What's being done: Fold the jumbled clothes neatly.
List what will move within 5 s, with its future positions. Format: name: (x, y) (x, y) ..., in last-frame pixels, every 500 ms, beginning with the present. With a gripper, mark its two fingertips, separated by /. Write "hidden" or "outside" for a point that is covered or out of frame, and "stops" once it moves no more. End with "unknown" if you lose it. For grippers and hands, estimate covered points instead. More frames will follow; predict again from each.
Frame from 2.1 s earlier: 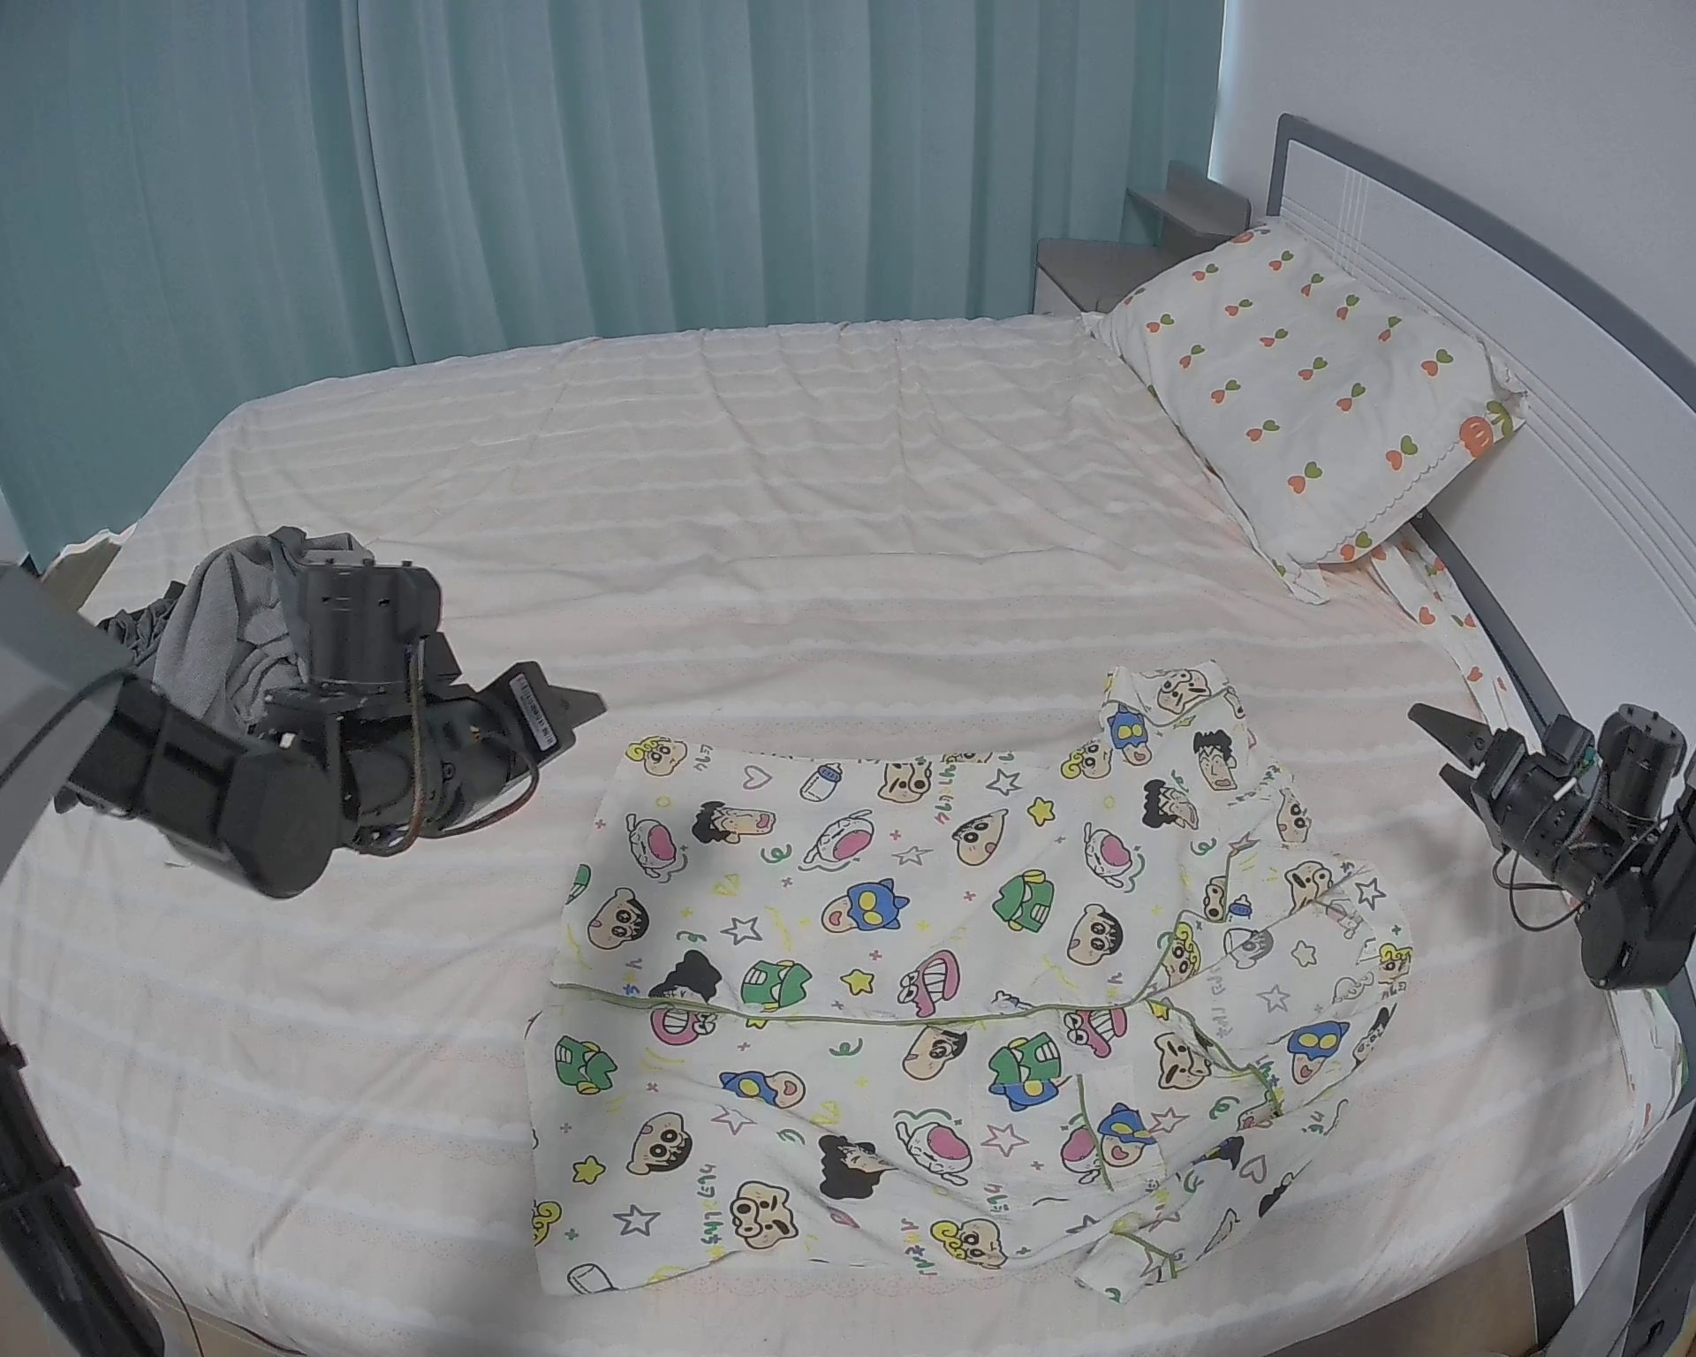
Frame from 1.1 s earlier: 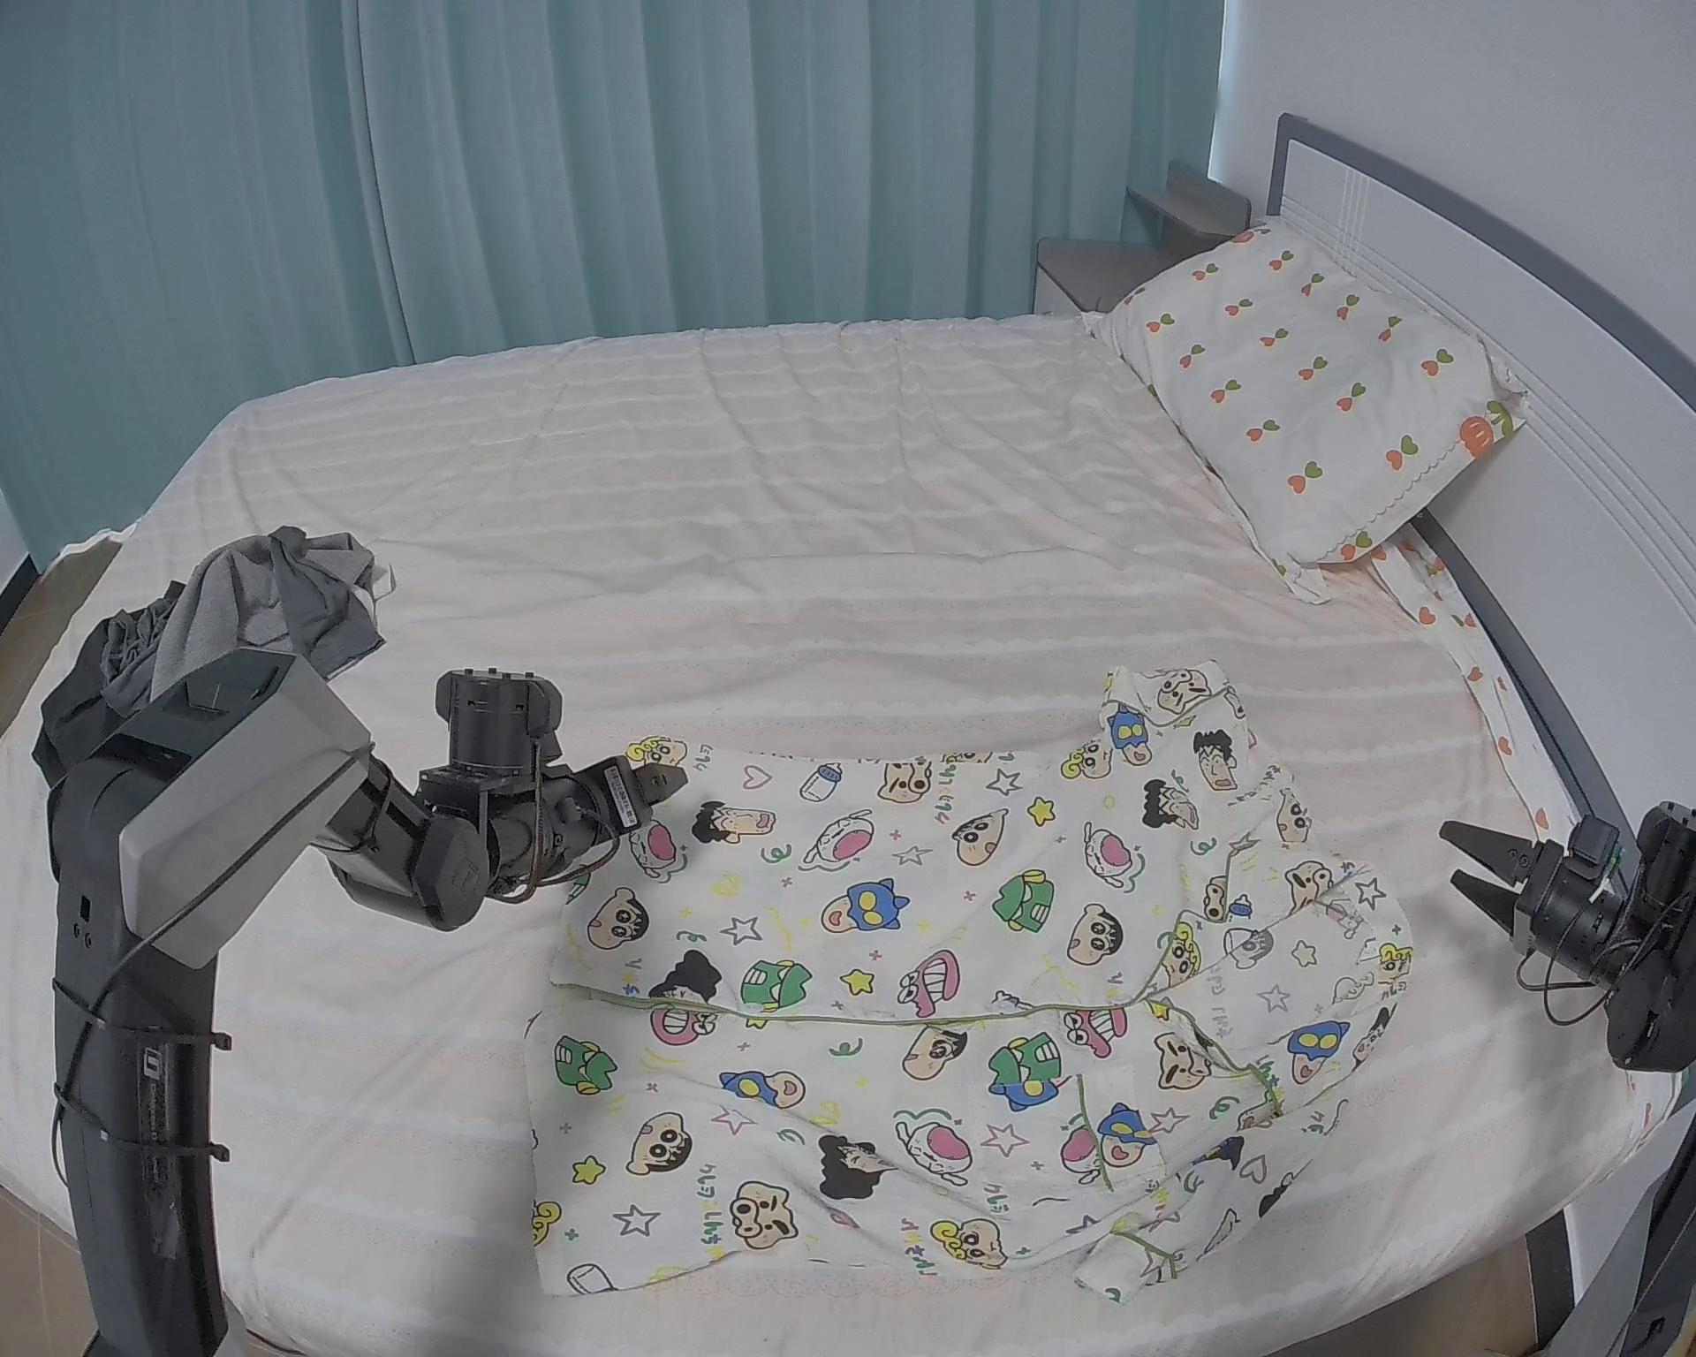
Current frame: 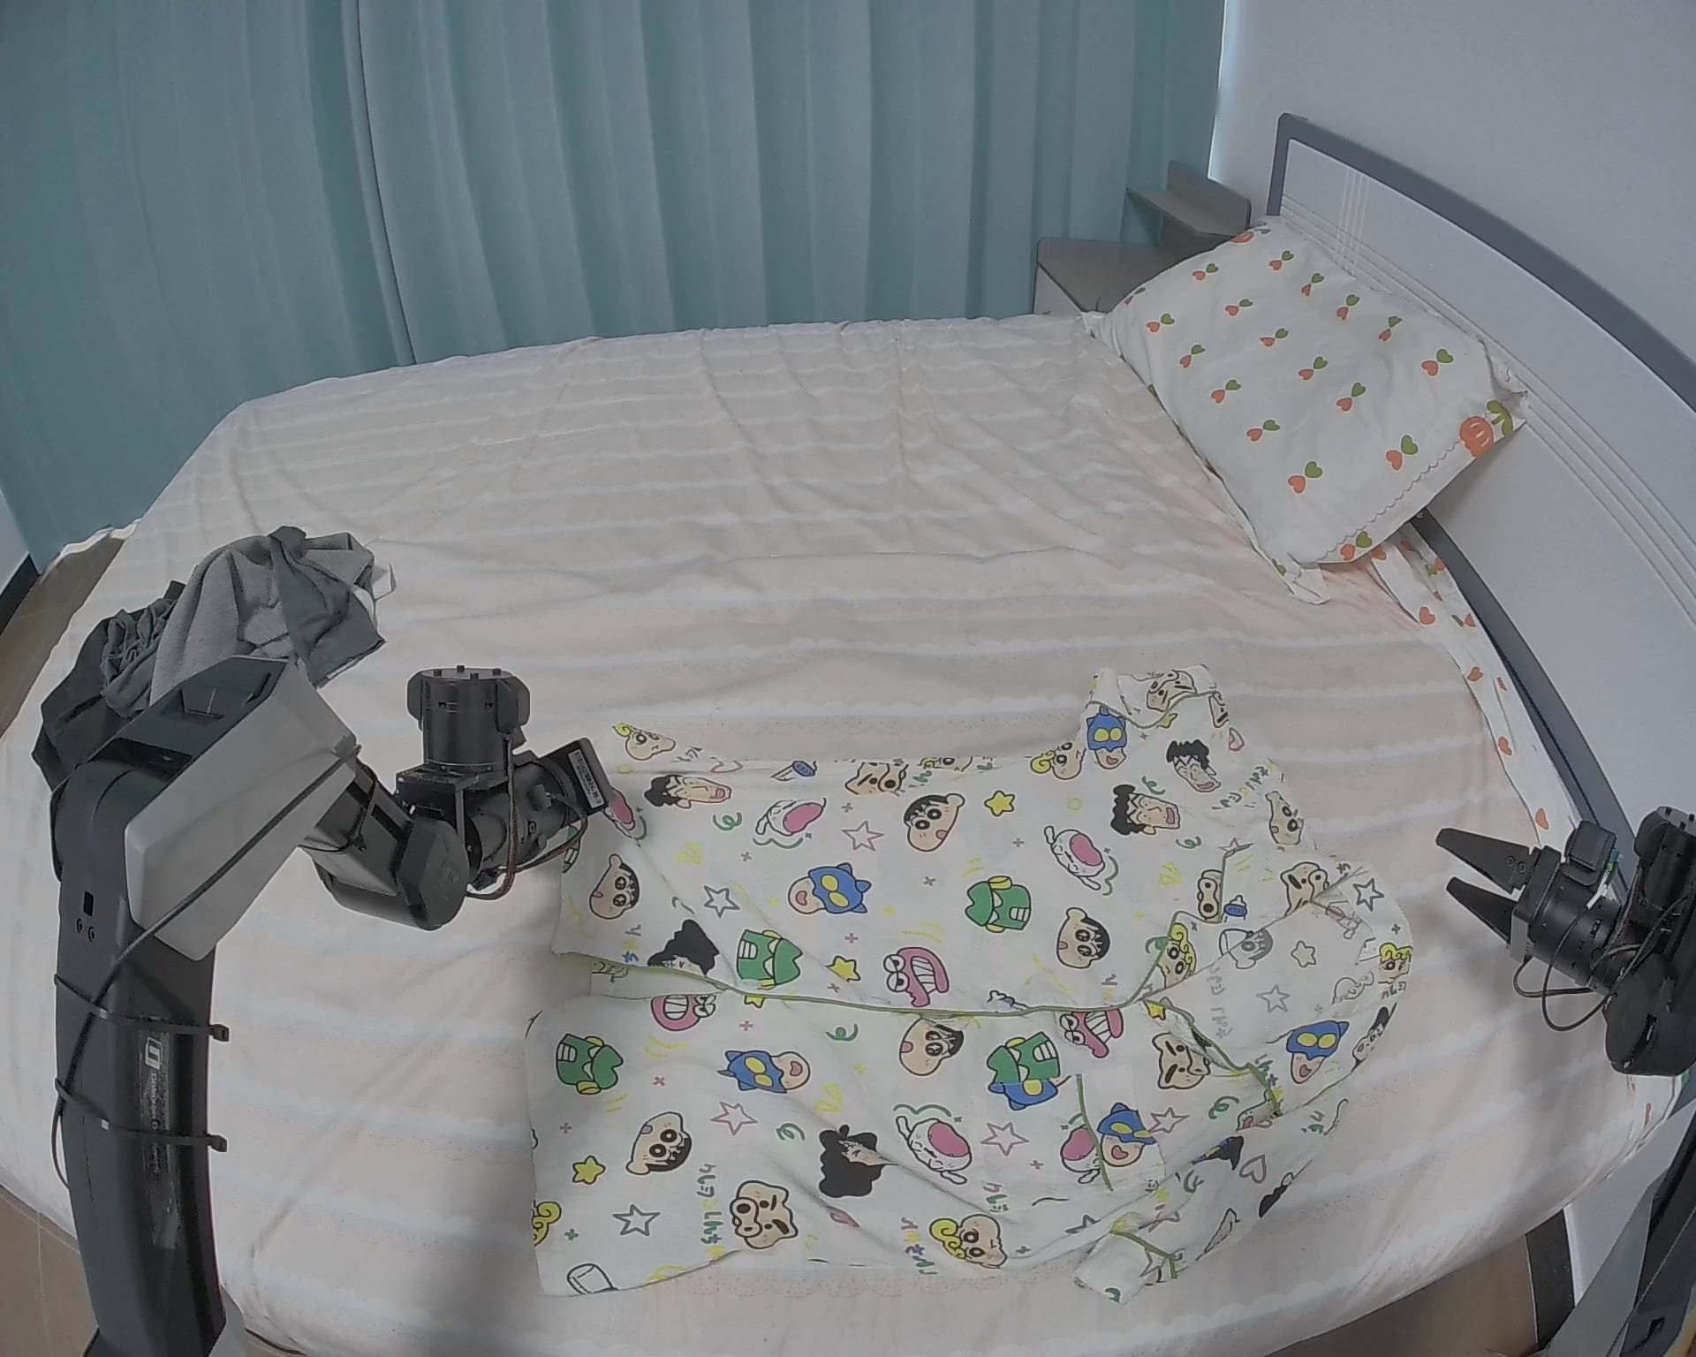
white cartoon-print pajama shirt: (946, 991) (943, 991) (943, 991) (943, 991) (943, 912) (941, 849) (941, 832) stops
robot's left gripper: (582, 778)/(585, 777) (543, 776)/(591, 753) (493, 849)/(585, 799) (463, 1024)/(538, 935) (495, 1145)/(569, 1061) (533, 1170)/(613, 1081) (556, 1183)/(642, 1102) (555, 1197)/(643, 1119) stops
robot's right gripper: (1443, 836)/(1452, 885) (1443, 837)/(1452, 886) (1444, 837)/(1453, 886) (1427, 861)/(1440, 908) (1389, 952)/(1413, 980) (1354, 997)/(1380, 1019) (1226, 1060)/(1286, 1067) (1075, 1036)/(1167, 1055) (1072, 1047)/(1125, 1058) (1137, 1076)/(1142, 1077) (1207, 1065)/(1212, 1065)

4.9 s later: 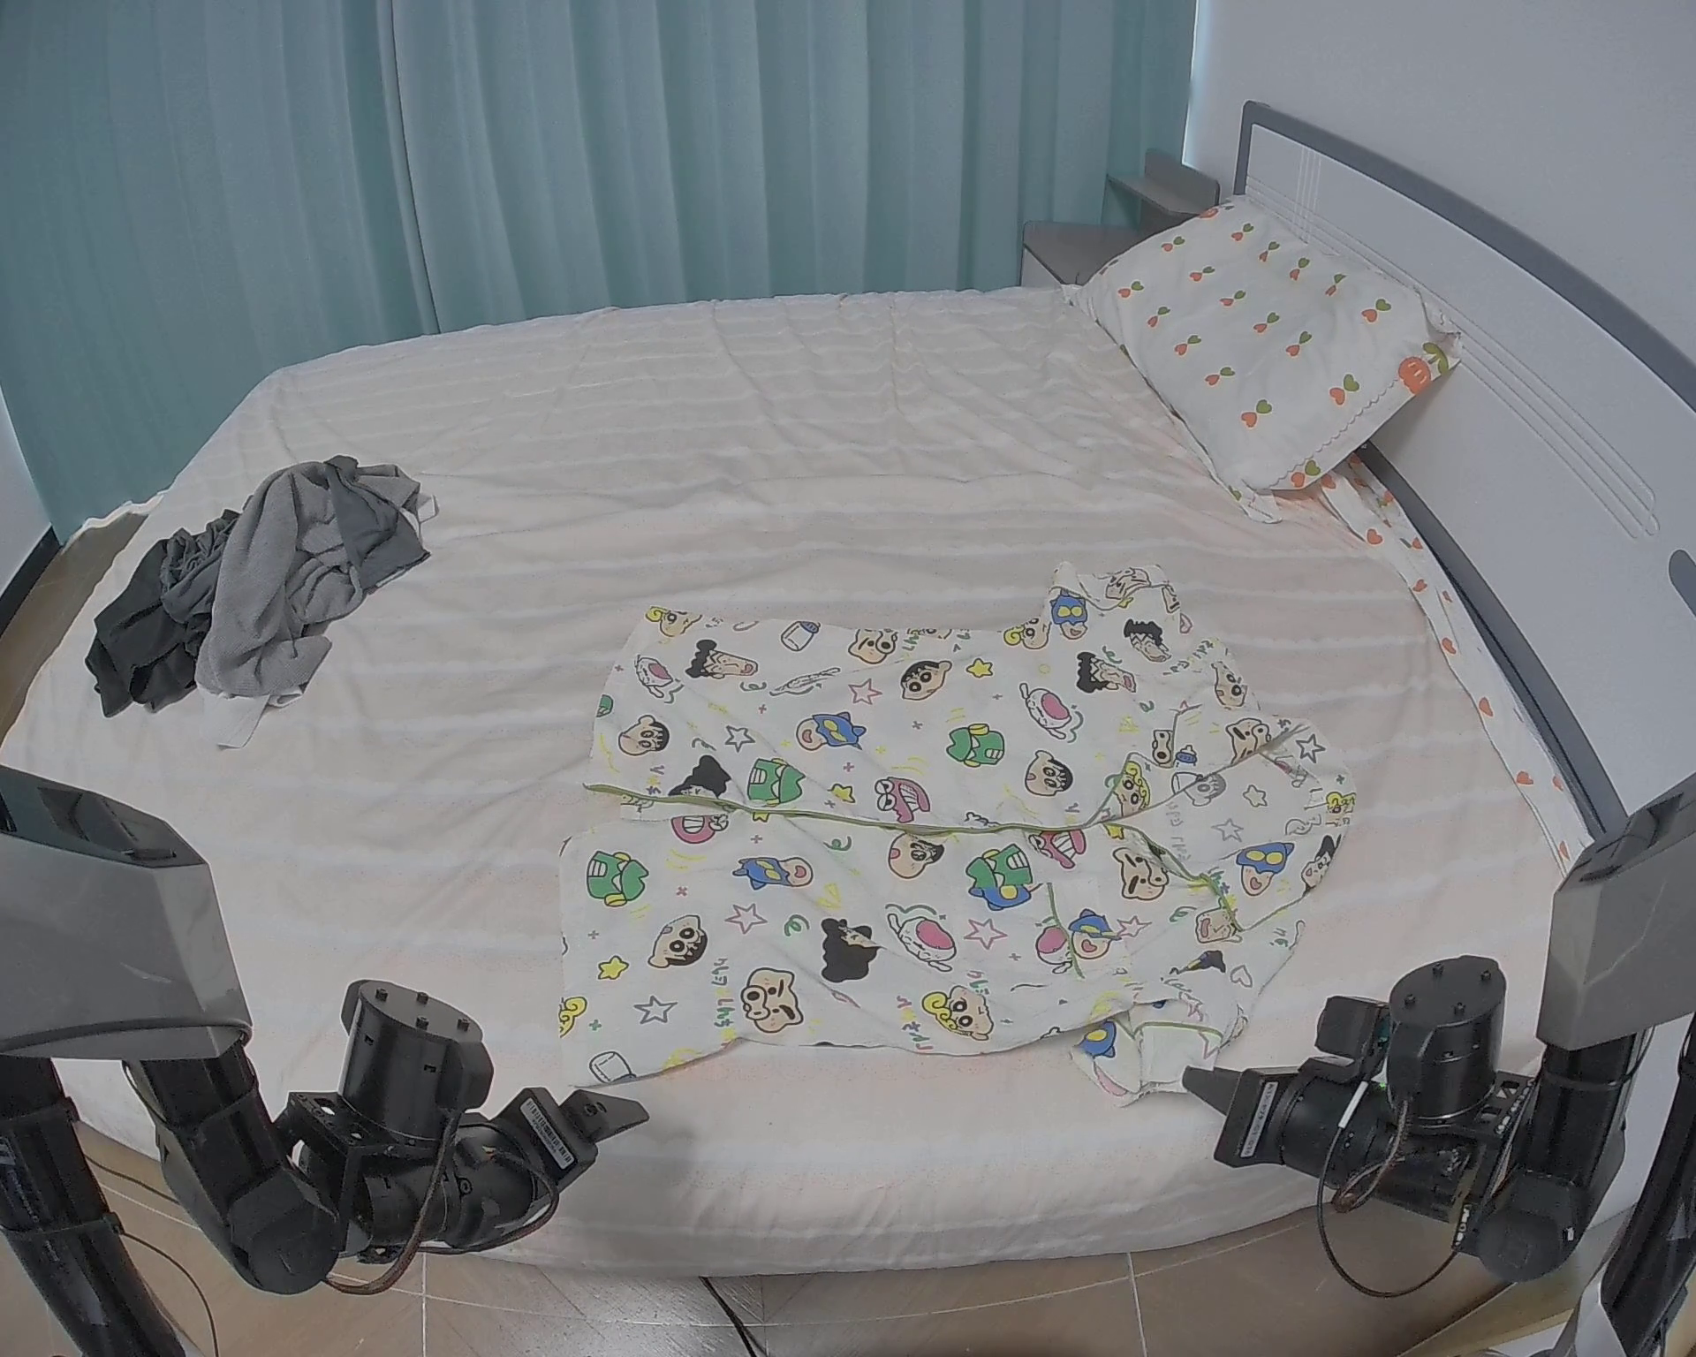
robot's left gripper: (550, 1194)/(638, 1117) (551, 1192)/(639, 1115) (550, 1192)/(638, 1114) (549, 1192)/(637, 1114) (547, 1191)/(636, 1114) (554, 1184)/(640, 1108) (556, 1187)/(641, 1111) (563, 1144)/(643, 1063) (545, 1088)/(639, 1022) (549, 1077)/(659, 1038) (570, 1067)/(684, 1036)
robot's right gripper: (1194, 1072)/(1199, 1072) (1227, 1057)/(1232, 1056) (1225, 1044)/(1230, 1044) (1258, 950)/(1263, 949) (1265, 1029)/(1270, 1027) (1194, 1172)/(1280, 1113) (1228, 1151)/(1312, 1116) (1253, 1136)/(1318, 1130) (1246, 1189)/(1309, 1179) (1243, 1205)/(1306, 1194) (1241, 1212)/(1304, 1199)

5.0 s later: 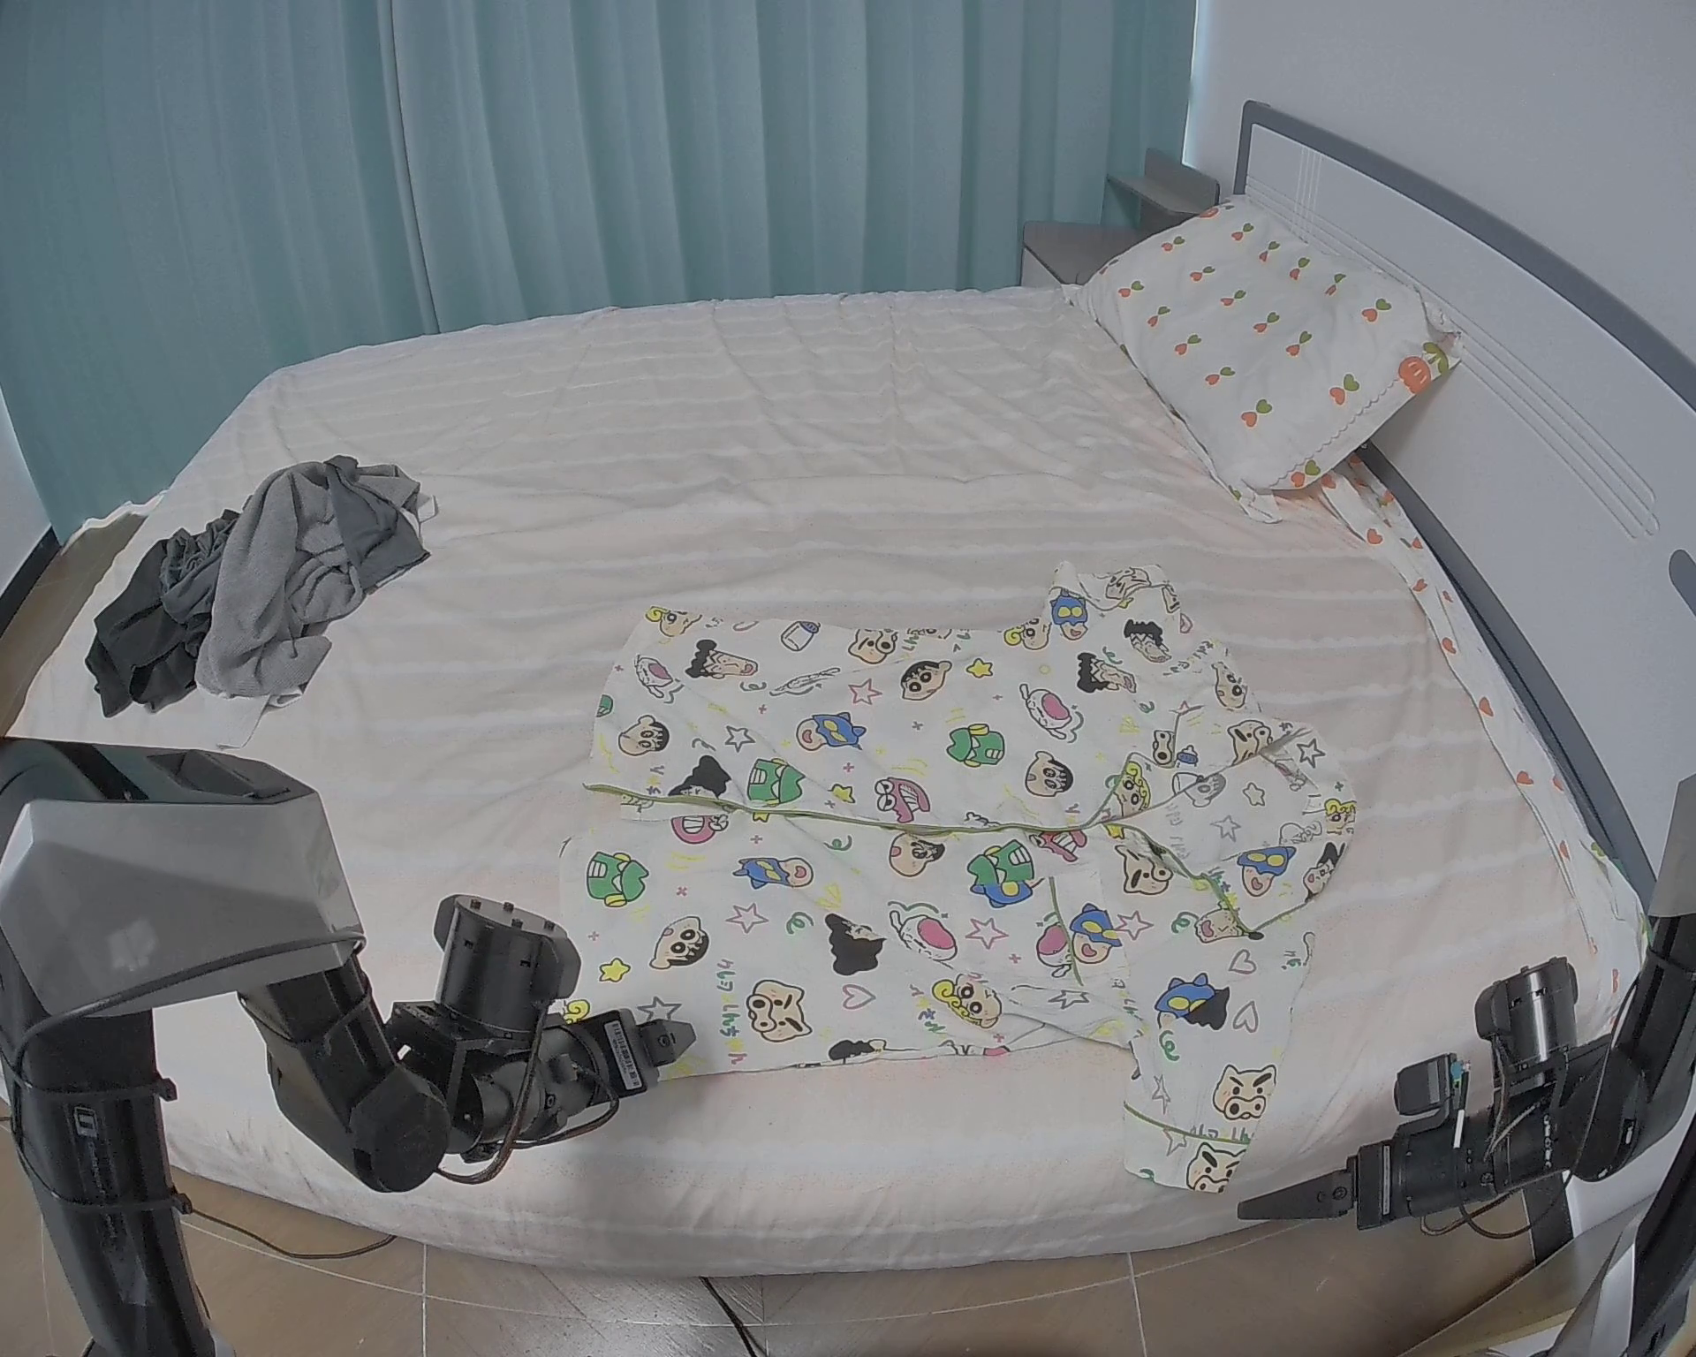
robot's left gripper: (570, 1067)/(684, 1036) (621, 1046)/(639, 1041) (598, 1044)/(603, 1043) (542, 1032)/(547, 1030) (540, 1036)/(545, 1034) (541, 1039)/(546, 1037) (532, 1066)/(537, 1064) (526, 1086)/(531, 1084) (538, 1052)/(571, 1039) (531, 1042)/(625, 1033) (561, 1046)/(654, 1039)
robot's right gripper: (1241, 1212)/(1304, 1199) (1236, 1211)/(1301, 1196) (1195, 1141)/(1269, 1148) (1163, 1175)/(1246, 1177) (1117, 1166)/(1206, 1162) (1169, 1168)/(1174, 1168) (1191, 1179)/(1195, 1179) (1193, 1220)/(1197, 1220) (1194, 1222)/(1197, 1222) stops

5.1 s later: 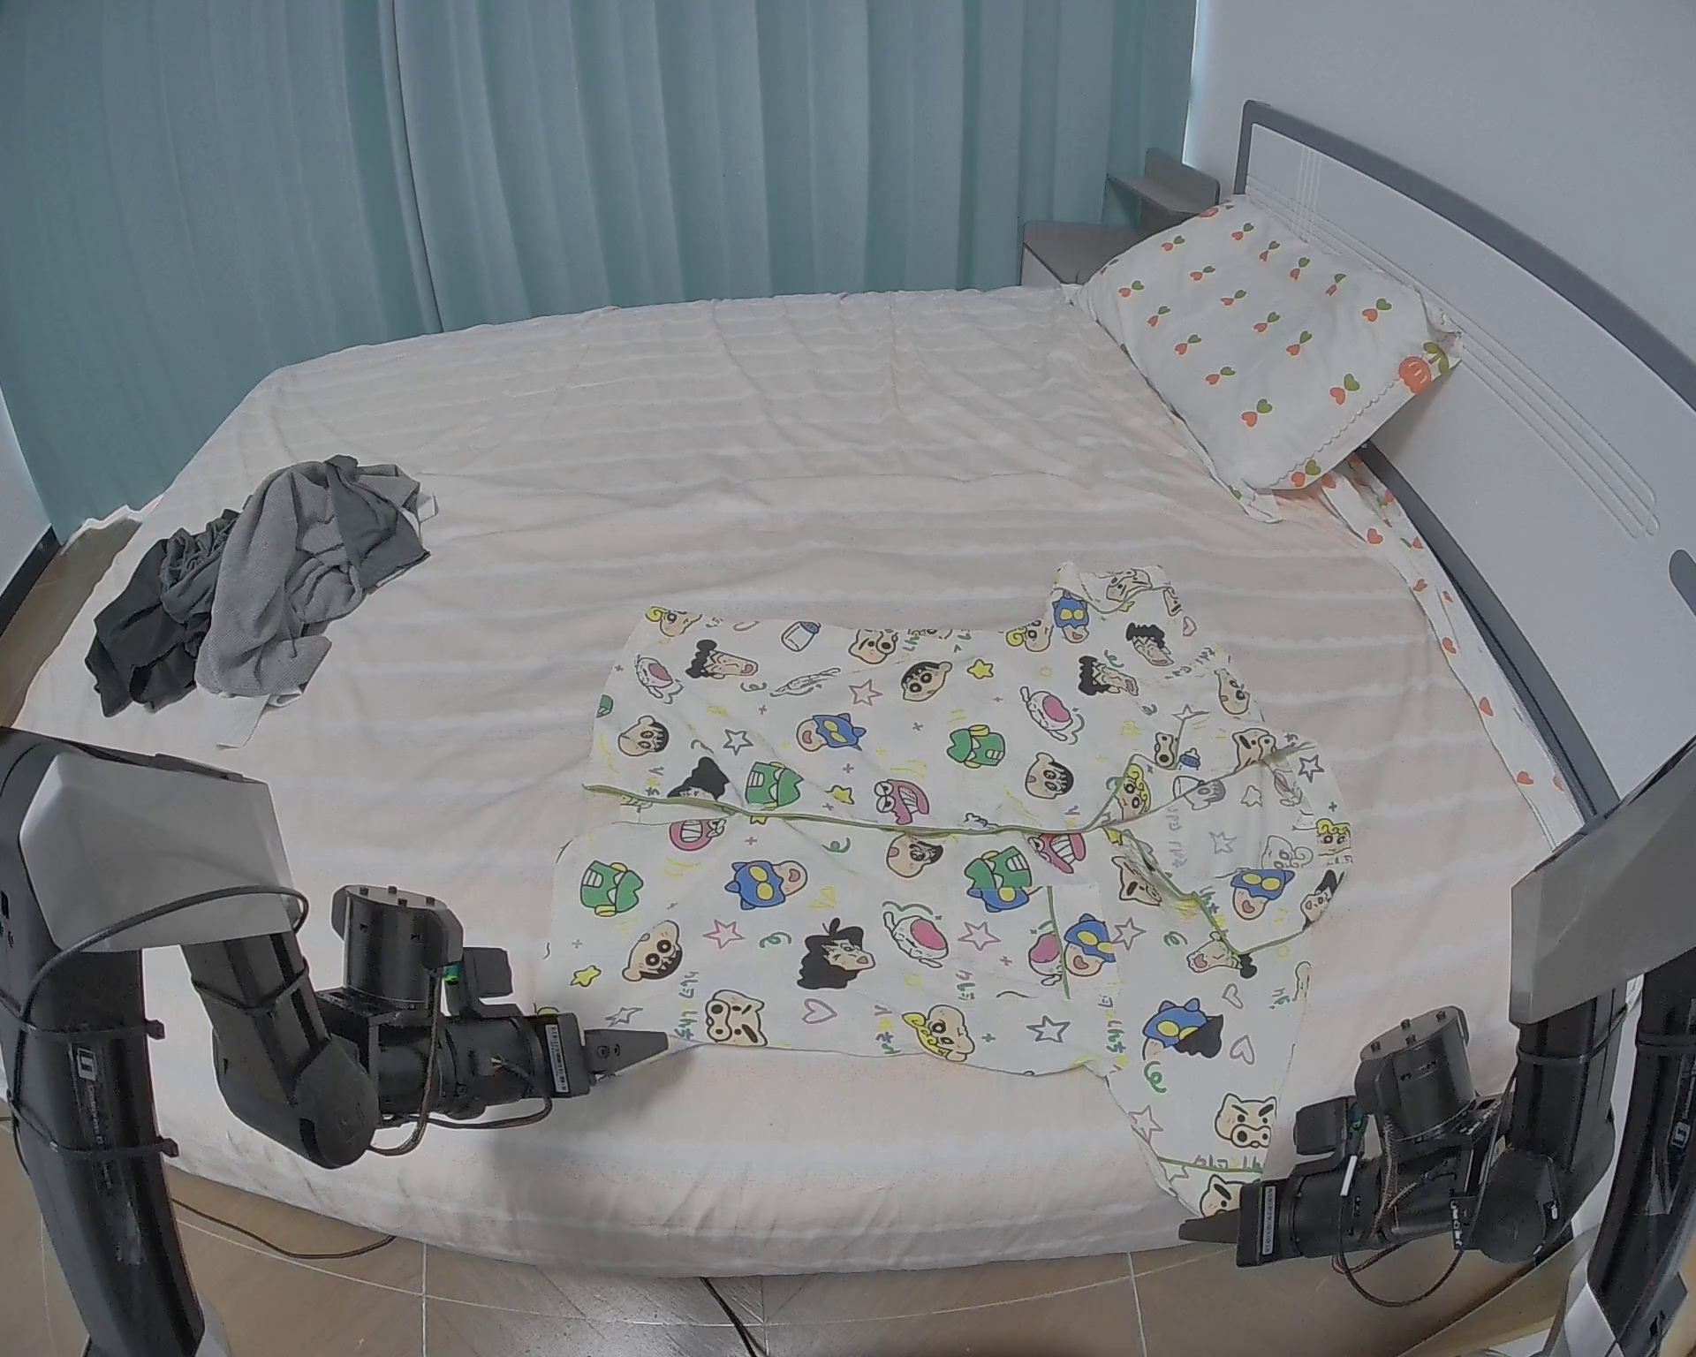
white cartoon-print pajama shirt: (951, 856) (951, 856) (945, 869) (937, 893) (933, 905) (948, 858) (951, 840) (946, 827) stops
robot's left gripper: (574, 1049)/(668, 1043) (615, 1025)/(629, 1022) (588, 1076)/(592, 1075) (577, 1118)/(582, 1118) (562, 1110)/(567, 1109) (579, 928)/(584, 926) (605, 888)/(610, 885) (617, 868)/(621, 865) (577, 874)/(656, 820) (501, 843)/(586, 770) (453, 912)/(524, 830)
robot's right gripper: (1185, 1233)/(1189, 1232) (1182, 1236)/(1186, 1235) (1186, 1241)/(1191, 1240) (1208, 1279)/(1212, 1278) (1206, 1199)/(1210, 1198) (1235, 973)/(1239, 974) (1204, 846)/(1208, 847) (1199, 777)/(1202, 778) (1221, 781)/(1224, 782) (1234, 774)/(1237, 776) (1200, 773)/(1261, 809)

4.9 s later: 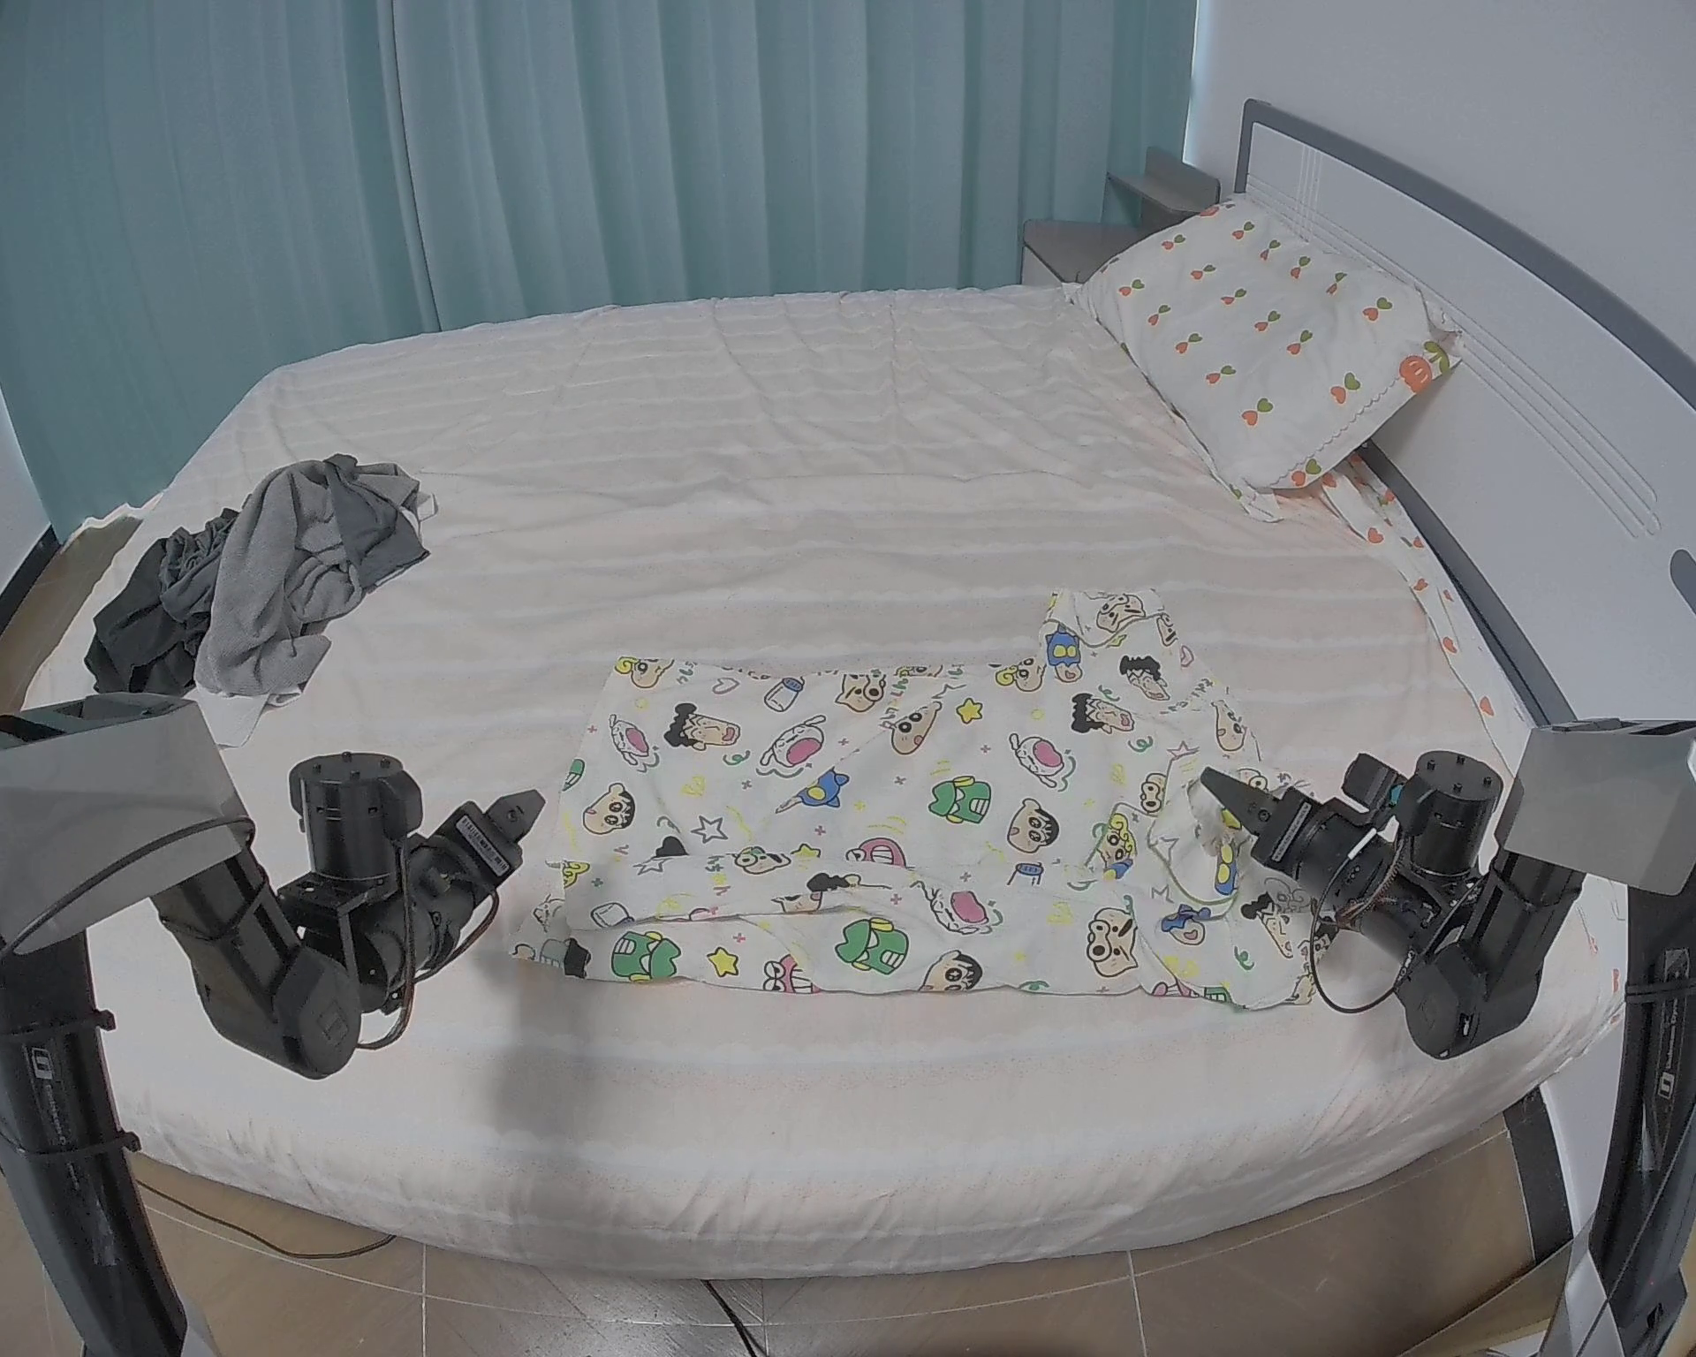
white cartoon-print pajama shirt: (941, 824) (941, 824) (952, 850) (962, 875) (965, 886) (966, 895) stops
robot's left gripper: (456, 892)/(533, 814) (491, 1044)/(546, 951) (508, 1052)/(571, 957) (544, 1037)/(619, 952) (560, 1059)/(653, 978) (638, 1039)/(732, 952) (630, 1008)/(721, 922) (614, 869)/(690, 773) (579, 863)/(664, 784) (536, 934)/(635, 912) (550, 972)/(649, 959)
robot's right gripper: (1204, 775)/(1257, 803) (1246, 733)/(1302, 780) (1132, 813)/(1183, 860) (1304, 706)/(1328, 756) (1348, 666)/(1366, 716) (1347, 666)/(1366, 716) (1339, 676)/(1360, 724) (1331, 691)/(1355, 733) (1326, 706)/(1352, 745) (1376, 781)/(1374, 804) (1380, 792)/(1378, 816)

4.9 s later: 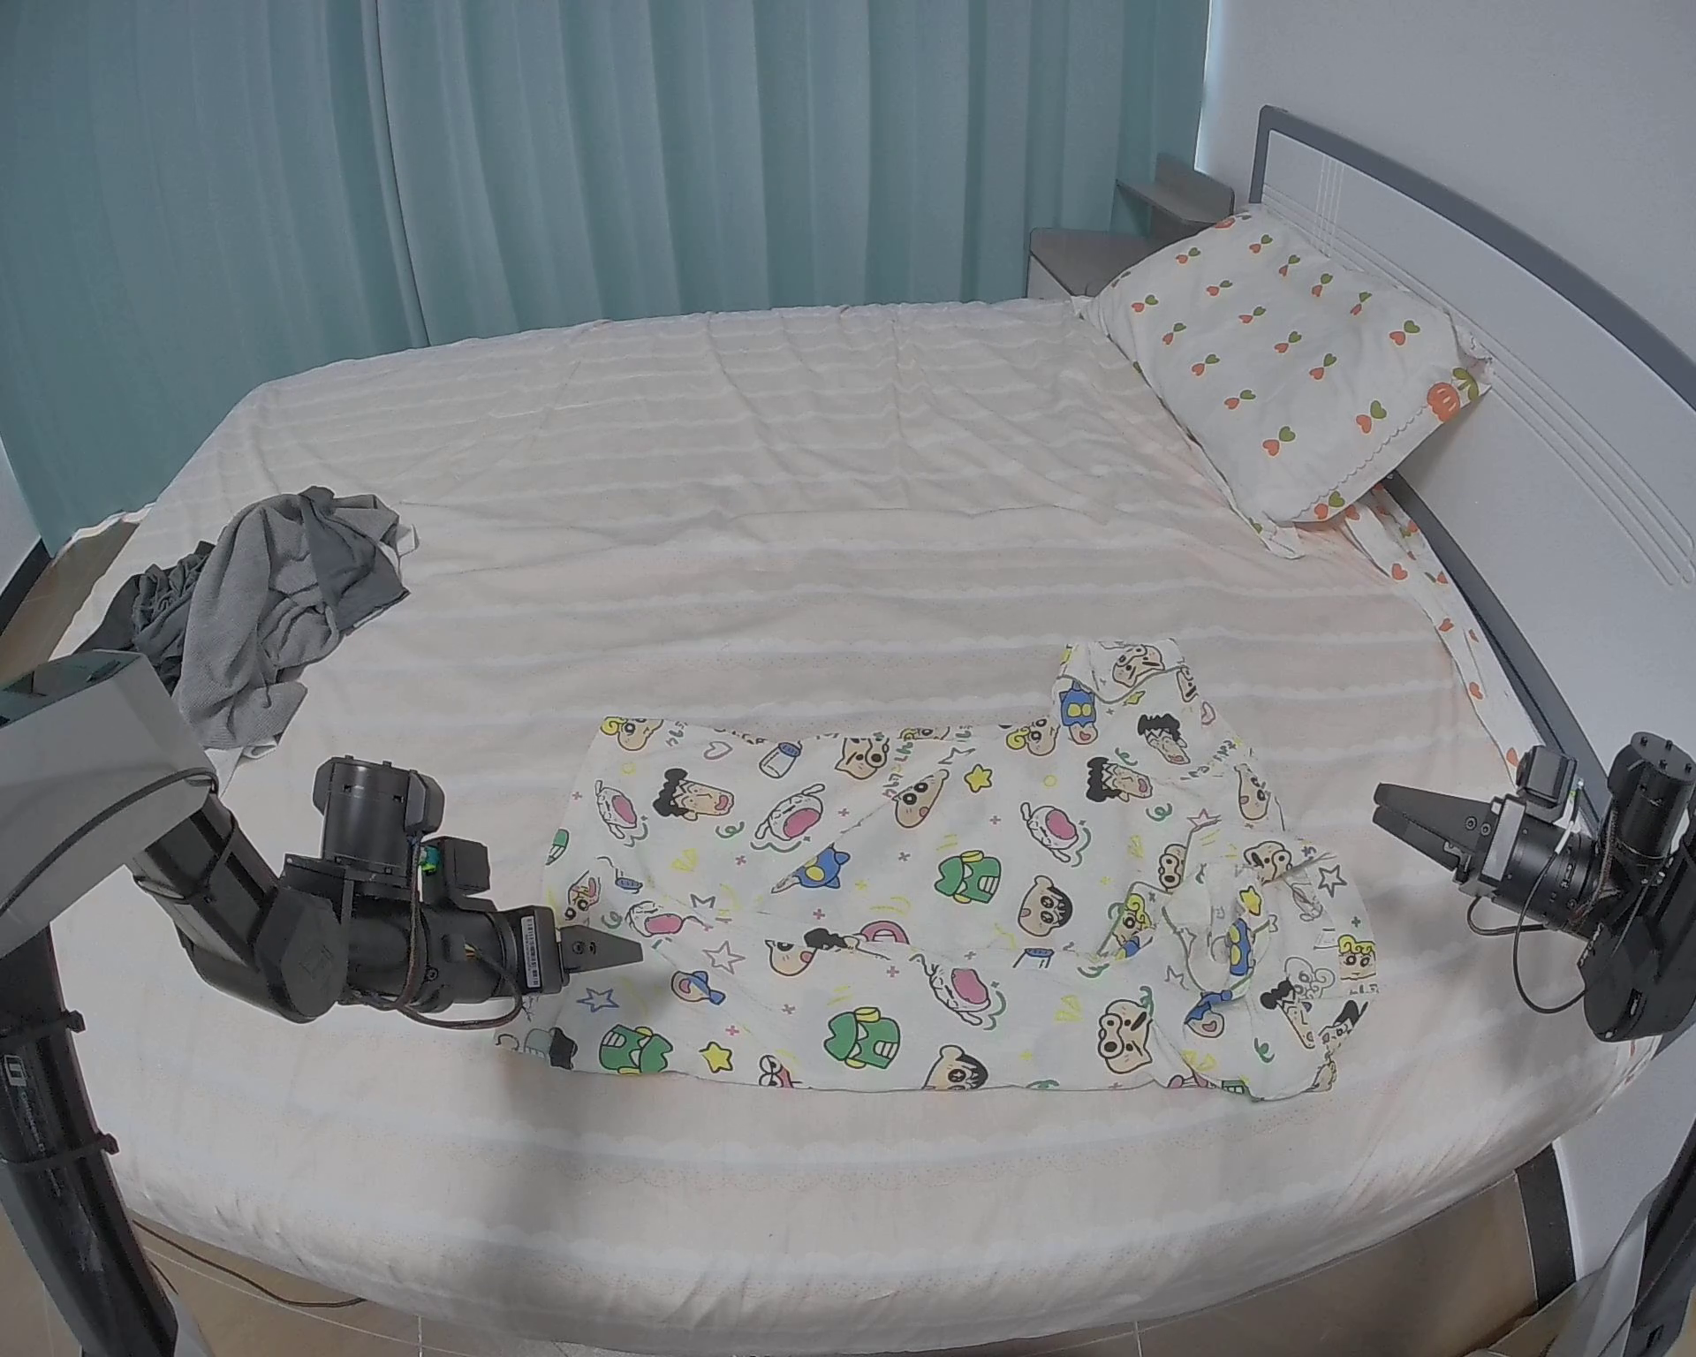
robot's left gripper: (541, 971)/(639, 958) (570, 965)/(668, 954) (571, 988)/(667, 971) (609, 997)/(614, 996) (576, 1006)/(580, 1005) (539, 1034)/(543, 1033) (526, 1085)/(531, 1084) (492, 1117)/(552, 1108) (480, 975)/(575, 940) (541, 975)/(637, 942) (523, 1006)/(605, 940)
robot's right gripper: (1380, 791)/(1379, 816) (1377, 796)/(1376, 819) (1374, 799)/(1374, 820) (1373, 799)/(1373, 820) (1373, 799)/(1373, 820) (1374, 798)/(1374, 819) (1374, 799)/(1373, 820) (1374, 799)/(1373, 820) (1374, 799)/(1373, 820) (1375, 797)/(1374, 818) (1279, 829)/(1300, 855)

